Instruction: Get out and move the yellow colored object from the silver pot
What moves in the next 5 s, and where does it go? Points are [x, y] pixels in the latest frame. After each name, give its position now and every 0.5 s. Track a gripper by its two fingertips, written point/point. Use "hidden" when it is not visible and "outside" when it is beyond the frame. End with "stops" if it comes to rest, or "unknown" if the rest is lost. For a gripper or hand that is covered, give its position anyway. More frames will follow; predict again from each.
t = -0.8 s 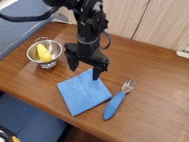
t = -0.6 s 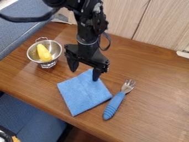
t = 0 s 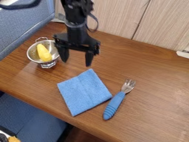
yellow toy corn: [44, 53] [44, 53] [44, 53] [44, 53] [44, 53] [43, 53] [41, 54] [51, 38] [82, 26] [124, 38] [145, 54]
black robot gripper: [65, 62]/[88, 66] [38, 40]/[61, 38] [28, 43]/[50, 40] [25, 51]/[47, 48] [30, 57]/[51, 54] [33, 60]/[51, 57] [34, 61]/[49, 58] [44, 45]/[60, 42] [75, 33]/[91, 31] [116, 44]/[132, 43] [135, 58]/[152, 59]

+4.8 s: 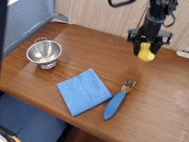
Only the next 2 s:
yellow toy corn: [146, 51] [143, 57] [138, 62] [136, 62] [138, 61]
black robot gripper: [136, 55]/[153, 56] [134, 62]/[149, 63] [129, 67]/[146, 68] [124, 63]/[145, 64] [120, 51]/[143, 51]

